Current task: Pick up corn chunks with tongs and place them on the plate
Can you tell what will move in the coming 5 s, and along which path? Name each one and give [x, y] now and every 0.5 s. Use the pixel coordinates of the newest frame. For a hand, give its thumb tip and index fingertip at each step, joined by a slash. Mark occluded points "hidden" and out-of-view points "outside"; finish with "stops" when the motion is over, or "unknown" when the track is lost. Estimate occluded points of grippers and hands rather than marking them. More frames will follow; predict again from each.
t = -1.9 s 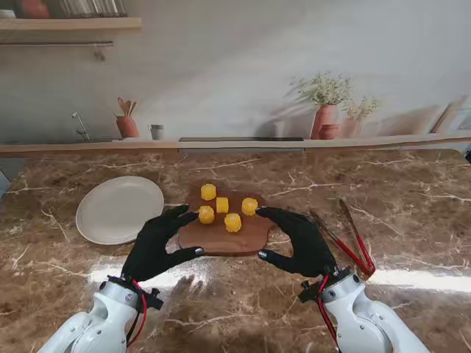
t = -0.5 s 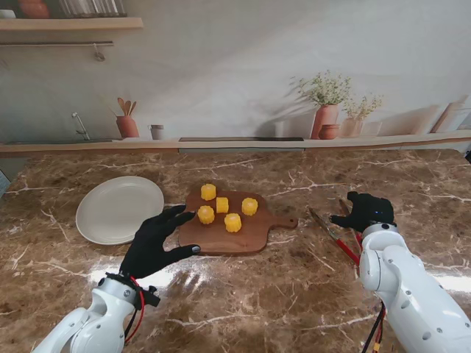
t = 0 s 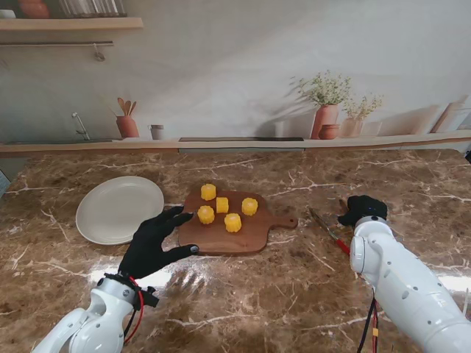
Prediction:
red-handled metal tongs: [347, 240] [355, 240] [313, 210] [270, 209] [241, 216] [244, 214] [241, 217] [241, 221] [240, 223] [239, 223] [243, 225]
left black-gloved robot hand: [197, 249]/[192, 215] [194, 249]/[189, 215] [208, 258]/[205, 215] [222, 260]/[217, 206] [235, 260]/[230, 198] [236, 250]/[233, 204] [234, 246]/[230, 208] [230, 248]/[232, 212] [227, 249]/[232, 214] stops
right black-gloved robot hand: [339, 219]/[349, 200] [341, 216]/[343, 200] [302, 190]/[313, 175] [263, 184]/[273, 170] [240, 185]/[248, 174] [244, 187]/[251, 176] [248, 192]/[253, 182] [252, 198]/[255, 188] [254, 202]/[257, 192] [254, 203]/[257, 194] [257, 206]/[259, 196]

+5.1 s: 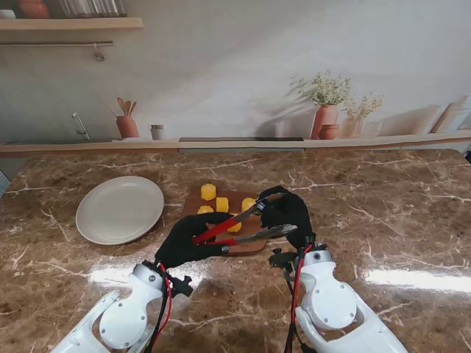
red-handled metal tongs: [244, 226] [245, 227] [243, 230] [241, 229] [241, 225] [231, 224] [213, 219] [200, 216] [199, 221] [202, 220] [206, 221]
left black-gloved robot hand: [228, 249]/[233, 216] [231, 253]/[235, 216] [232, 258]/[237, 217] [234, 255]/[238, 216] [231, 250]/[234, 216] [217, 247]/[220, 216] [196, 238]/[199, 209] [182, 232]/[186, 204] [179, 235]/[184, 208] [183, 233]/[187, 206] [186, 234]/[192, 207]
right black-gloved robot hand: [258, 206]/[260, 196] [254, 206]/[258, 196] [253, 205]/[258, 196] [253, 204]/[259, 196] [254, 204]/[258, 196] [264, 207]/[262, 190] [274, 213]/[275, 193] [277, 218]/[277, 201] [277, 220]/[277, 204] stops

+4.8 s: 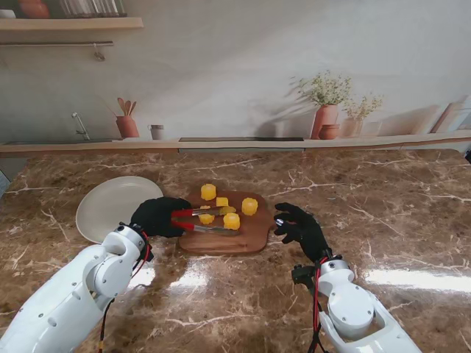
red-handled metal tongs: [205, 221] [208, 222] [208, 222] [209, 224] [210, 224] [187, 206] [126, 213] [108, 215] [124, 208] [185, 200] [212, 199]
yellow corn chunk: [232, 222] [233, 223] [234, 224] [235, 225] [235, 225] [215, 203] [153, 205] [134, 211] [132, 213] hidden hidden
left black-gloved robot hand: [185, 233]/[191, 206] [189, 235]/[196, 208] [189, 234]/[194, 210] [190, 235]/[194, 213] [190, 235]/[195, 213] [169, 222]/[170, 199] [111, 233]/[107, 211] [95, 236]/[89, 214] [113, 228]/[109, 203] [170, 216]/[171, 190] [196, 214]/[199, 187]
right black-gloved robot hand: [276, 221]/[275, 206] [277, 220]/[275, 207] [278, 219]/[273, 207] [278, 219]/[272, 207] [278, 220]/[270, 208] [278, 220]/[270, 208] [273, 220]/[265, 209] [272, 221]/[263, 209] [272, 221]/[264, 209] [275, 221]/[267, 209] [277, 222]/[269, 210]

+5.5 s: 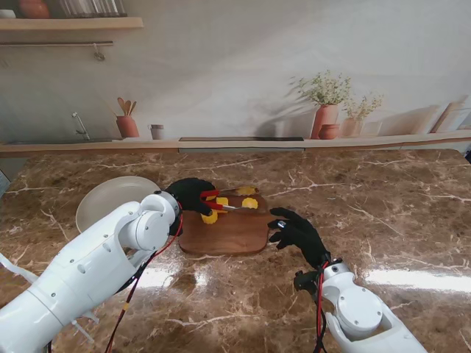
red-handled metal tongs: [227, 199] [230, 201] [231, 201] [233, 196] [186, 182] [122, 192] [93, 205] [100, 205] [140, 206] [171, 214] [177, 216]
yellow corn chunk: [249, 207] [249, 207] [249, 205] [251, 199] [206, 182] [141, 188] [112, 204] [111, 212] hidden [110, 213] [110, 213]
left black-gloved robot hand: [211, 213]/[215, 188] [214, 213]/[217, 189] [214, 211]/[218, 188] [216, 205]/[219, 185] [168, 195]/[169, 174] [105, 207]/[102, 187] [77, 223]/[72, 202] [84, 222]/[79, 201] [120, 220]/[120, 197] [150, 226]/[154, 202] [157, 228]/[162, 205]

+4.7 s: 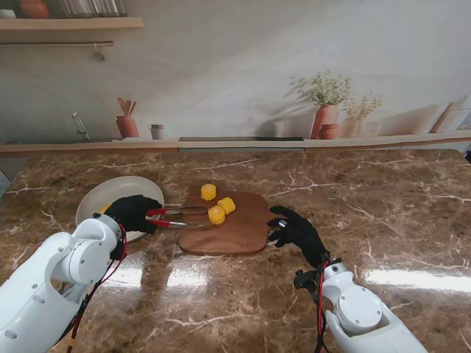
red-handled metal tongs: [177, 218] [177, 214] [187, 217] [181, 214] [175, 210] [149, 202] [116, 191] [116, 192] [166, 189] [202, 193] [209, 201]
yellow corn chunk: [216, 215] [217, 215] [219, 215] [209, 210] [198, 205] [169, 195] [134, 183] [130, 193] hidden [129, 195] [129, 195]
left black-gloved robot hand: [156, 229]/[161, 206] [158, 227]/[162, 204] [166, 230]/[171, 207] [161, 228]/[163, 206] [156, 225]/[155, 204] [133, 217]/[129, 197] [104, 208]/[96, 188] [103, 210]/[95, 188] [151, 206]/[149, 183] [185, 209]/[185, 187] [193, 216]/[191, 194]

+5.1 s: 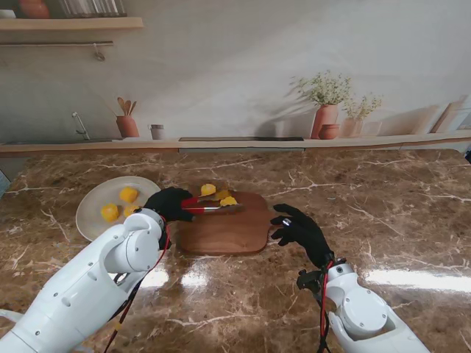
red-handled metal tongs: [210, 202] [211, 209] [202, 202] [163, 186] [121, 190] [110, 196] [118, 198] [159, 191] [180, 192] [181, 188] [185, 192]
yellow corn chunk: [229, 205] [231, 207] [224, 199] [184, 179] [140, 182] [133, 192] [141, 201] [141, 201] hidden hidden hidden
left black-gloved robot hand: [194, 218]/[192, 196] [197, 224]/[195, 201] [188, 218]/[186, 196] [149, 204]/[145, 183] [108, 209]/[101, 189] [96, 215]/[89, 195] [105, 217]/[97, 195] [146, 209]/[142, 186] [164, 209]/[161, 187] [167, 206]/[163, 185] [171, 210]/[168, 188]

